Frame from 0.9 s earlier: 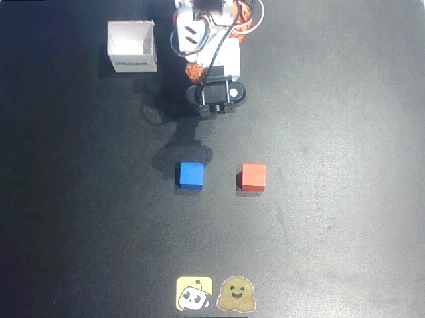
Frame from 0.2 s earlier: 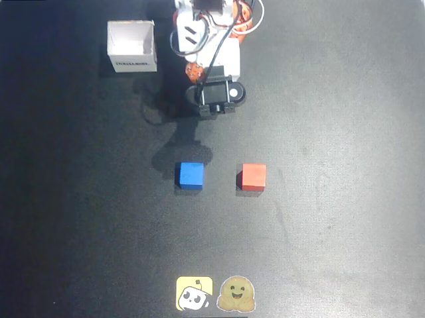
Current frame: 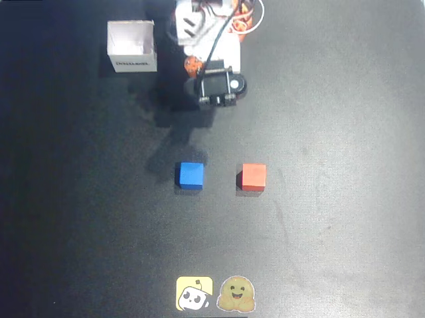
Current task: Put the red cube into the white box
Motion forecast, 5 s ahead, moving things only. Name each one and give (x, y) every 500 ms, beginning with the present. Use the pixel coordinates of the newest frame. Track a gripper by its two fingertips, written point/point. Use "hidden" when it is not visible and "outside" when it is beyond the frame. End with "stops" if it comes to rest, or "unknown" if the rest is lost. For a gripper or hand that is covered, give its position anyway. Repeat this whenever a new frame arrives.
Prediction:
red cube: (254, 177) (254, 177) (254, 177) (254, 177) (251, 173) (183, 112) (116, 51) (122, 50) (128, 48) (135, 47) (135, 47)
orange and white gripper: (212, 103)/(218, 103) (232, 130)/(243, 128) (233, 156)/(256, 153) (234, 182)/(268, 179) (240, 180)/(263, 176) (175, 122)/(189, 118) (110, 64)/(116, 60) (111, 54)/(117, 50) (112, 44)/(119, 40) (113, 34)/(121, 30) (180, 120)/(186, 121)

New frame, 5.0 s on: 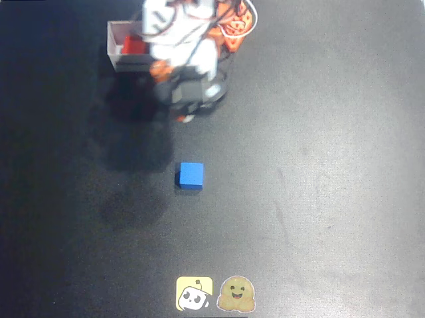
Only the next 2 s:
orange and white gripper: (180, 120)/(186, 121) (200, 129)/(206, 129) (207, 121)/(213, 121) (205, 113)/(211, 113) (205, 113)/(211, 113)

